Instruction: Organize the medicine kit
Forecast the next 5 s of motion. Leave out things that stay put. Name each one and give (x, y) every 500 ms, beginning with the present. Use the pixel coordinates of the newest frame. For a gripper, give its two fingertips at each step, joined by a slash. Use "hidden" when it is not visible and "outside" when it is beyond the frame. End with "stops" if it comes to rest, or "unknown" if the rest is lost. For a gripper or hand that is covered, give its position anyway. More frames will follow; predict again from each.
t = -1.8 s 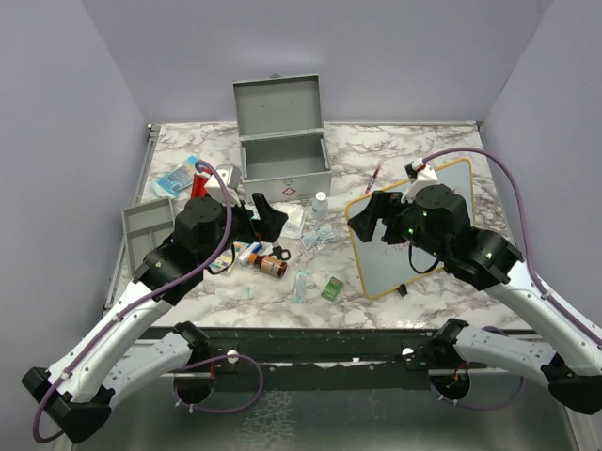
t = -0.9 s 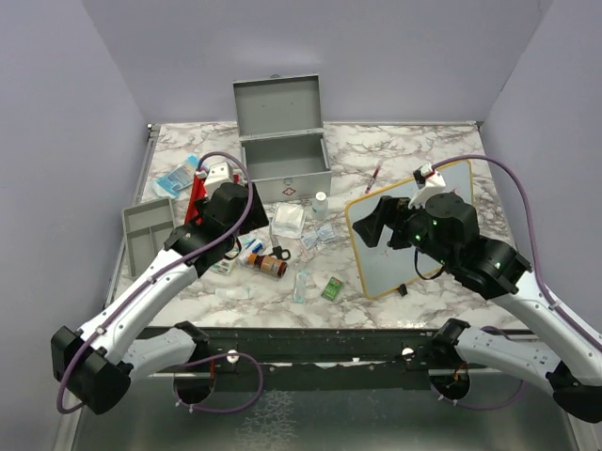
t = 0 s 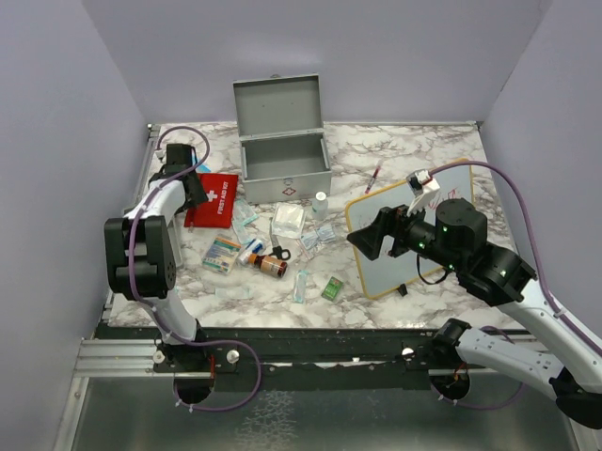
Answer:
red first aid pouch: (213, 200) (212, 200) (210, 199) (205, 194) (196, 194) (202, 198) (207, 198) (215, 201) (222, 205) (226, 209) (238, 207)
robot's left gripper: (183, 208)/(197, 202) (185, 208)/(194, 206) (188, 207)/(188, 207) (184, 195)/(184, 195) (183, 187)/(183, 187) (191, 196)/(191, 196) (194, 192)/(194, 192) (204, 196)/(204, 196) (210, 199)/(210, 199) (214, 200)/(214, 200) (219, 203)/(232, 198)
robot's right gripper: (349, 235)/(375, 225) (346, 234)/(373, 223) (346, 234)/(372, 223) (349, 223)/(377, 212) (344, 202)/(375, 199) (327, 199)/(356, 200) (285, 180)/(308, 187) (248, 180)/(266, 187) (231, 190)/(248, 198) (230, 193)/(241, 199) (251, 204)/(251, 204)

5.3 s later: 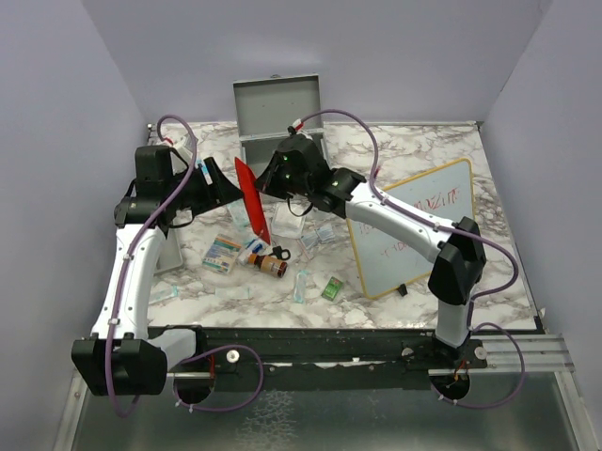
red first aid pouch: (252, 200) (256, 198) (255, 199) (253, 201) (248, 207) (234, 210) (222, 214) (210, 217) stops
robot's left gripper: (226, 200)/(244, 193) (240, 202)/(257, 193) (239, 200)/(256, 191) (242, 199)/(252, 194) (239, 200)/(239, 200) (228, 205)/(228, 205) (208, 211)/(208, 211) stops
robot's right gripper: (254, 186)/(254, 186) (256, 184)/(256, 184) (255, 186)/(255, 186) (255, 186)/(255, 186) (258, 188)/(258, 189) (254, 210)/(264, 210) (276, 228)/(289, 228) (293, 274)/(305, 273) (296, 285)/(308, 285) (291, 287)/(305, 287) (288, 288)/(305, 287)

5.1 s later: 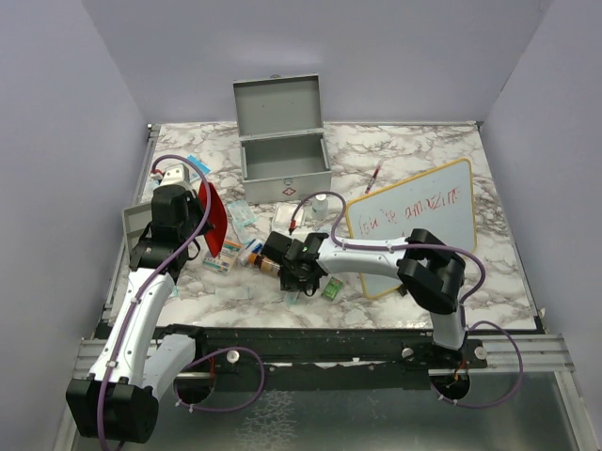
robot's right gripper: (288, 288)/(305, 287) (297, 287)/(306, 287) (294, 285)/(306, 285) (288, 287)/(300, 286) (298, 284)/(299, 284) (299, 274)/(300, 274) (298, 281)/(309, 276) (299, 286)/(309, 280) (303, 283)/(303, 283) (297, 275)/(297, 275) (288, 281)/(302, 275)

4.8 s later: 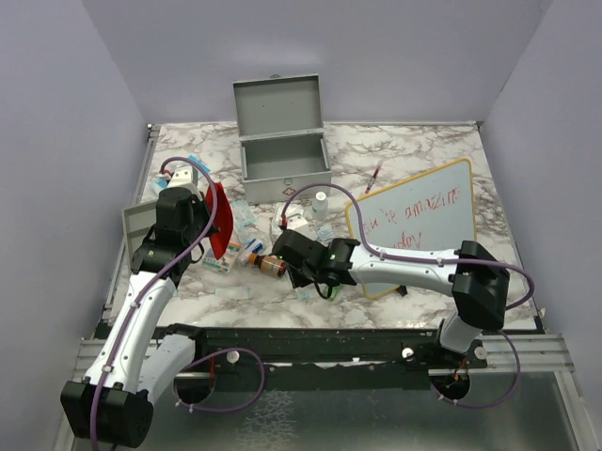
red first aid pouch: (218, 219) (218, 219) (218, 219) (218, 219) (226, 219) (230, 220) (230, 220) (231, 220) (226, 220) (206, 222) (190, 221)
white and teal sachet: (299, 286) (300, 288) (301, 288) (300, 284) (282, 237) (244, 211) (236, 211) hidden hidden hidden hidden
robot's left gripper: (212, 214)/(212, 214) (212, 214)/(212, 214) (213, 214)/(213, 214) (212, 214)/(212, 214) (220, 215)/(220, 215) (227, 214)/(227, 214) (227, 215)/(227, 215) (227, 215)/(227, 215) (222, 214)/(222, 214) (197, 217)/(197, 217) (179, 217)/(179, 217)
robot's right gripper: (292, 277)/(300, 273) (289, 288)/(305, 280) (297, 284)/(300, 283) (297, 279)/(297, 279) (283, 254)/(283, 254) (250, 213)/(251, 213) (232, 211)/(232, 211) (234, 211)/(238, 211) (231, 216)/(238, 214) (231, 250)/(240, 244) (236, 293)/(246, 284)

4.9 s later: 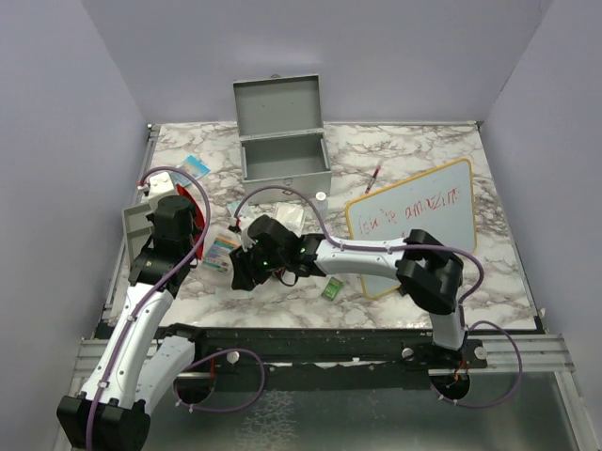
pale flat bandage strip: (233, 293) (233, 293) (233, 293) (232, 293) (230, 294) (238, 297) (255, 304) (255, 304) (255, 304) hidden hidden
robot's right gripper: (233, 287)/(242, 279) (241, 298)/(250, 289) (236, 295)/(245, 286) (234, 291)/(245, 282) (235, 291)/(241, 285) (247, 292)/(247, 292) (273, 294)/(274, 294) (262, 297)/(271, 287) (247, 301)/(256, 286) (250, 309)/(256, 294) (257, 306)/(259, 301)

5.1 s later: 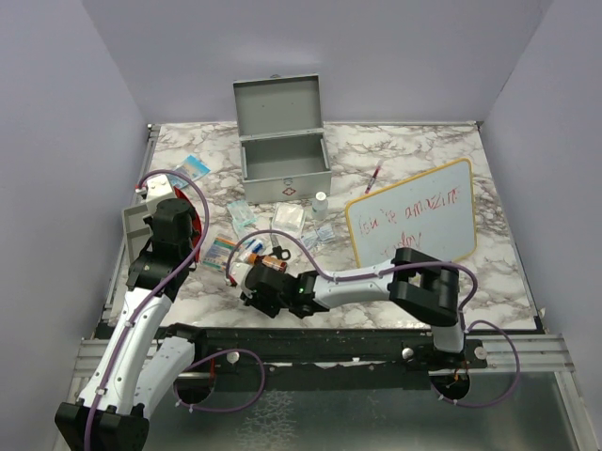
robot's right gripper: (258, 305)/(259, 302) (270, 306)/(270, 306) (275, 316)/(283, 304) (273, 320)/(282, 299) (273, 319)/(279, 293) (271, 311)/(275, 294) (280, 292)/(280, 292) (280, 283)/(286, 274) (293, 289)/(302, 274) (295, 294)/(301, 280) (294, 297)/(300, 286)

